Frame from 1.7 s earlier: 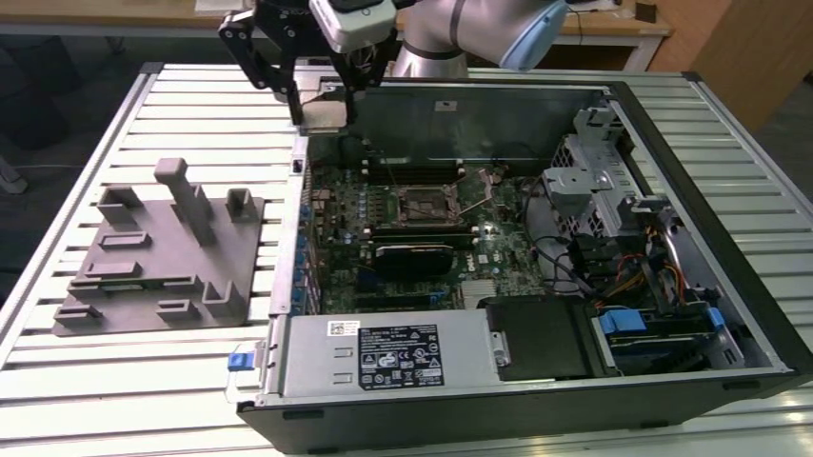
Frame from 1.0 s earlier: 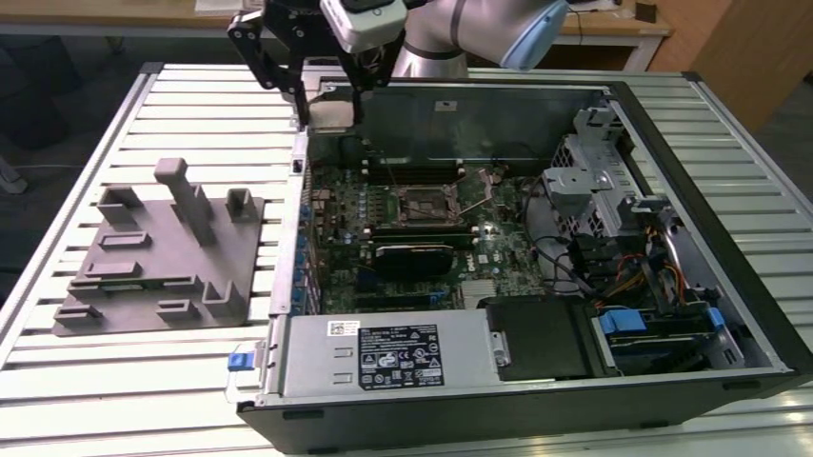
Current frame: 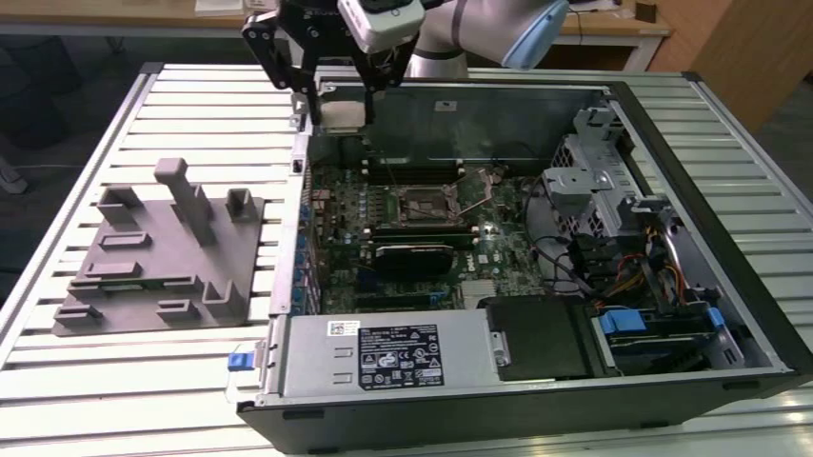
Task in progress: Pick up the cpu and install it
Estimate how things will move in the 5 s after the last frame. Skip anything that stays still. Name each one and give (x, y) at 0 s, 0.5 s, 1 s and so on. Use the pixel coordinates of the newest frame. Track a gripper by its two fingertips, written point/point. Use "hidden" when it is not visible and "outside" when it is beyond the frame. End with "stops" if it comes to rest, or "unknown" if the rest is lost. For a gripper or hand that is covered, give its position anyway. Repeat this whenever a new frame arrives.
silver CPU: (343, 117) (349, 117) (354, 117) (360, 117) (365, 117) (370, 117) (375, 117) (380, 117) (385, 117) (390, 117) (399, 117)
gripper: (366, 129)/(322, 131) (372, 129)/(328, 130) (377, 129)/(333, 130) (383, 129)/(339, 130) (388, 129)/(344, 130) (392, 129)/(349, 130) (397, 129)/(353, 130) (401, 129)/(358, 130) (406, 129)/(363, 130) (411, 129)/(367, 130) (421, 129)/(378, 130)

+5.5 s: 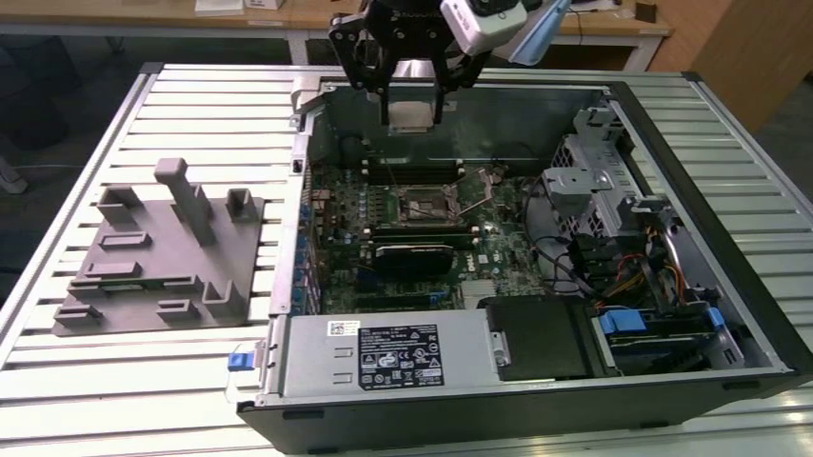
silver CPU: (410, 117) (423, 116) (437, 116) (450, 116) (460, 115) (469, 115) (478, 114) (473, 115) (469, 115) stops
gripper: (431, 129)/(388, 130) (441, 129)/(398, 130) (451, 128)/(408, 129) (464, 127)/(422, 128) (481, 126)/(439, 127) (493, 124)/(452, 125) (493, 125)/(452, 126) (494, 127)/(452, 126) (493, 129)/(451, 126) (485, 129)/(443, 125) (484, 131)/(443, 125)

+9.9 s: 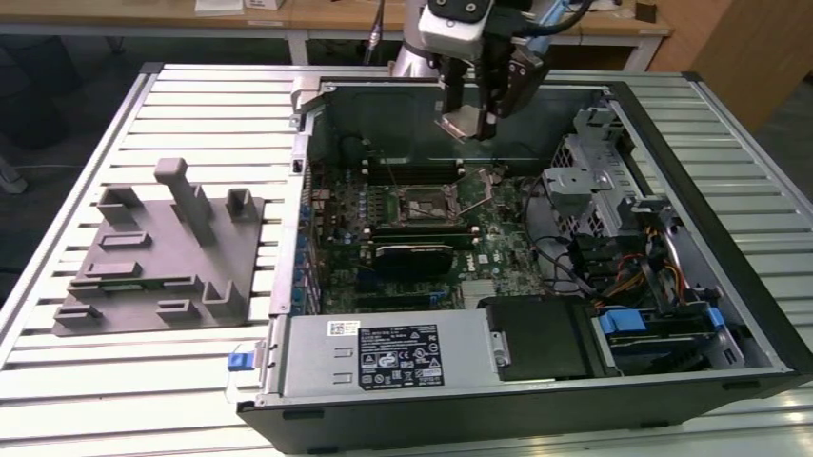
gripper: (480, 145)/(452, 123) (479, 146)/(453, 123) (478, 147)/(454, 123) (477, 148)/(456, 124) (475, 149)/(457, 124) (473, 151)/(458, 125) (472, 152)/(459, 125) (470, 152)/(460, 126) (469, 152)/(461, 126) stops

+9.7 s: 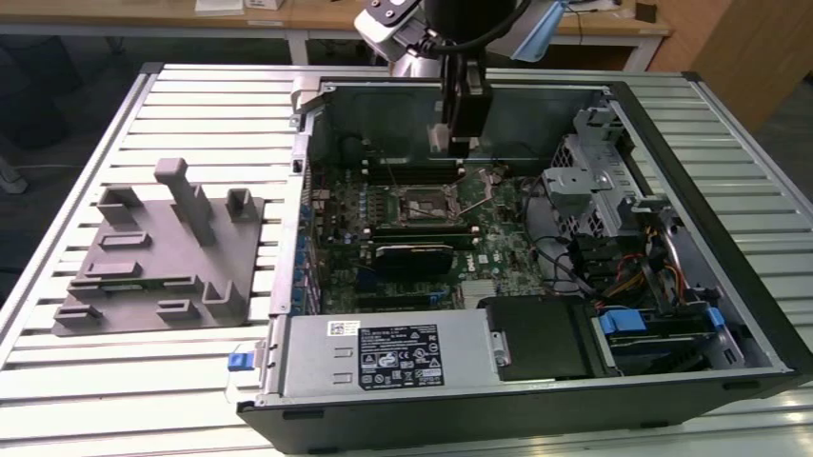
silver CPU: (453, 137) (453, 139) (453, 140) (452, 143) (452, 144) (452, 146) (452, 148) (452, 149) stops

